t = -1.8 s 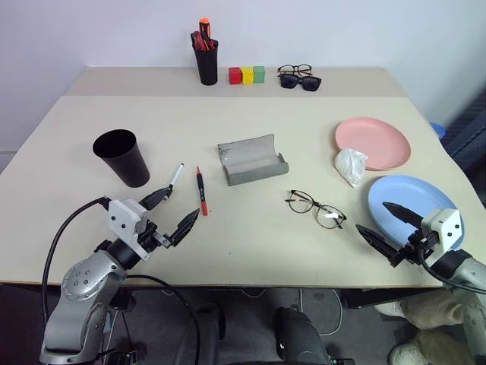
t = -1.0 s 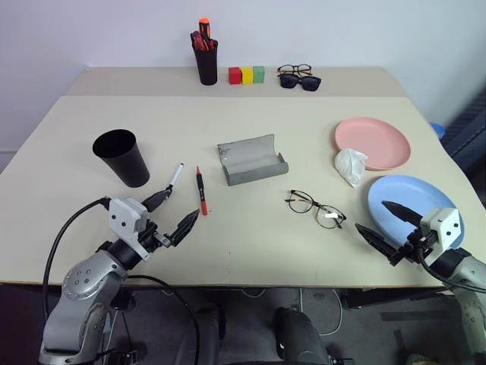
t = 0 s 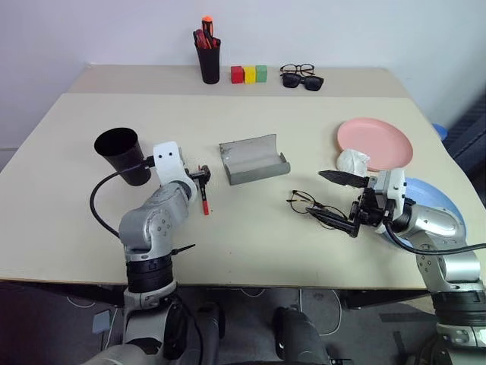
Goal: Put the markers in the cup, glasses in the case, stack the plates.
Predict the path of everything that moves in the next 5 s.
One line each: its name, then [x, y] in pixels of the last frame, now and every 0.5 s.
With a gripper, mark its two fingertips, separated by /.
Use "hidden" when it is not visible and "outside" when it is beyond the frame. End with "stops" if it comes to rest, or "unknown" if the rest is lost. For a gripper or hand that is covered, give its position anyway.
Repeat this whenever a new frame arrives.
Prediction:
red and black pen: [201, 191] [201, 191] [197, 181] [150, 106] [119, 99] [117, 116] [120, 134] [122, 149] [122, 149] [122, 149] hidden
white marker with black cap: hidden hidden hidden [173, 181] [173, 181] [172, 181] [171, 181] [169, 182] [180, 178] [187, 105] [129, 70]
left gripper: [178, 170]/[207, 166] [195, 175]/[219, 171] [193, 166]/[203, 164] [148, 92]/[155, 92] [116, 83]/[123, 84] [125, 111]/[137, 112] [143, 143]/[161, 144] [159, 170]/[181, 170] [173, 168]/[187, 169] [183, 102]/[191, 105] [126, 72]/[134, 72]
right gripper: [318, 173]/[305, 208] [321, 173]/[308, 208] [321, 169]/[306, 205] [314, 165]/[300, 199] [311, 161]/[297, 195] [312, 162]/[297, 195] [313, 164]/[298, 197] [314, 166]/[298, 199] [316, 168]/[300, 201] [317, 168]/[301, 201] [303, 155]/[289, 189]

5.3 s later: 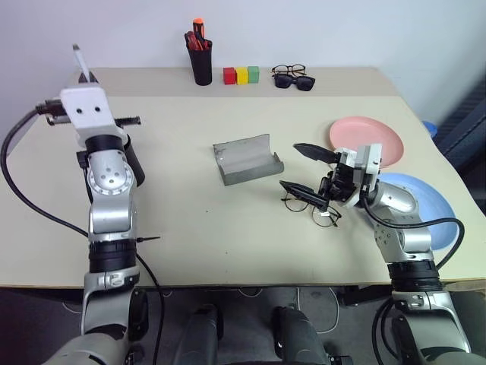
white marker with black cap: [85, 70] [109, 123] [124, 160] [121, 160] [121, 160] [121, 160] [121, 160] [120, 161] [122, 161] stops
gray glasses case: [248, 160] [250, 160] [251, 160] [248, 161] [242, 181] [242, 208] [261, 202] [259, 196] [251, 200] [247, 202] [243, 202]
round thin-framed glasses: [311, 208] [314, 209] [315, 209] [311, 208] [313, 212] [318, 216] [322, 213] [324, 210] [327, 210] stops
left gripper: [83, 73]/[91, 71] [136, 109]/[156, 109] [194, 134]/[222, 142] [240, 163]/[251, 177] [238, 196]/[241, 203] [233, 226]/[235, 234] [256, 220]/[259, 227] [256, 213]/[259, 219] [245, 218]/[248, 225] [240, 221]/[243, 227] [241, 211]/[245, 233]
right gripper: [293, 145]/[279, 181] [297, 149]/[282, 183] [309, 154]/[292, 185] [331, 161]/[309, 190] [338, 165]/[314, 194] [339, 166]/[315, 195] [341, 166]/[316, 195] [341, 169]/[317, 198] [356, 188]/[334, 218] [383, 211]/[361, 244] [383, 211]/[362, 244]

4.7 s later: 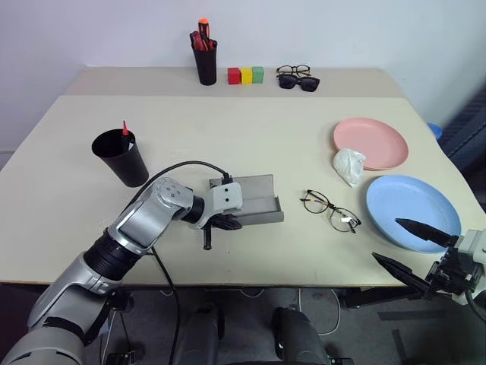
round thin-framed glasses: [329, 211] [329, 211] [329, 211] [327, 210] [325, 209] [325, 209] [322, 209] stops
left gripper: [239, 221]/[242, 227] [241, 205]/[247, 236] [227, 192]/[232, 227] [223, 198]/[230, 234] [219, 205]/[228, 241] [217, 209]/[226, 246] stops
right gripper: [395, 219]/[372, 253] [375, 206]/[355, 237] [337, 200]/[325, 225] [335, 201]/[327, 223] [334, 201]/[329, 221] [330, 204]/[328, 216] [327, 204]/[326, 213] [324, 205]/[323, 210] [320, 202]/[317, 215] [317, 201]/[314, 218] [317, 202]/[315, 211]

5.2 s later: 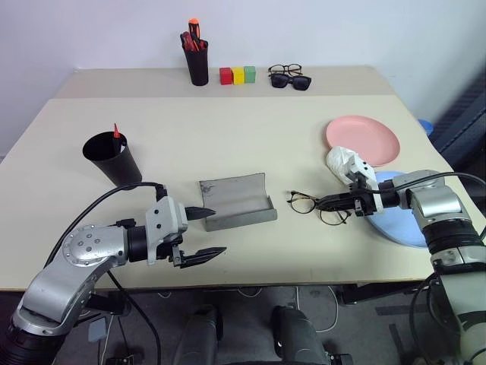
gray glasses case: [238, 202] [238, 202] [238, 202] [238, 203] [244, 203] [244, 203] [244, 203] [244, 203] [247, 207] [250, 213] [251, 215]
round thin-framed glasses: [319, 208] [270, 171] [246, 193] [248, 205] [252, 206] [254, 206] [254, 206] [254, 206] hidden hidden hidden
left gripper: [216, 212]/[227, 248] [203, 213]/[216, 249] [174, 232]/[174, 274] [178, 215]/[181, 254] [197, 162]/[208, 182] [221, 154]/[222, 157] [230, 197]/[232, 200] [235, 167]/[236, 170] [239, 181]/[241, 185] [246, 200]/[248, 204] [253, 205]/[254, 213]
right gripper: [316, 202]/[315, 207] [268, 167]/[267, 172] [245, 189]/[244, 194] [248, 190]/[250, 218] [305, 192]/[298, 224] [325, 201]/[308, 229] [327, 208]/[310, 235] [324, 206]/[307, 233] [333, 209]/[314, 238] [341, 211]/[321, 241] [354, 208]/[331, 236]

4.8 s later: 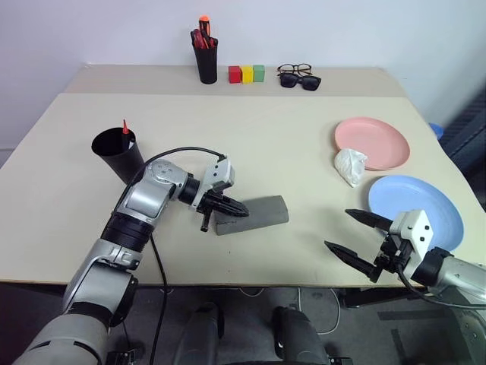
red and black pen: [125, 144] [125, 144] [125, 144] [125, 144] [125, 144] [118, 147] [112, 149] stops
white marker with black cap: [125, 159] [125, 159] [125, 159] [125, 159] [125, 159] [118, 161] [113, 163] stops
blue plate: [415, 213] [415, 213] [415, 209] [415, 187] [415, 166] [389, 132] [364, 133] [358, 132] stops
crumpled white tissue: [349, 166] [349, 166] [349, 166] [348, 165] [346, 165] [341, 164] [336, 165] [335, 167] [336, 160] [340, 145] [343, 136]
left gripper: [248, 211]/[249, 215] [262, 197]/[261, 210] [271, 183]/[271, 214] [272, 181]/[272, 214] [273, 178]/[274, 214] [259, 177]/[266, 211] [252, 178]/[261, 211] [250, 178]/[259, 210] [244, 174]/[257, 206] [234, 167]/[252, 196] [222, 170]/[245, 195]
right gripper: [345, 210]/[323, 241] [368, 205]/[342, 228] [382, 200]/[356, 215] [382, 184]/[367, 194] [382, 168]/[377, 173] [356, 138]/[351, 142] [341, 149]/[327, 159] [338, 162]/[326, 169] [342, 153]/[332, 158] [361, 121]/[342, 130] [367, 108]/[345, 121]

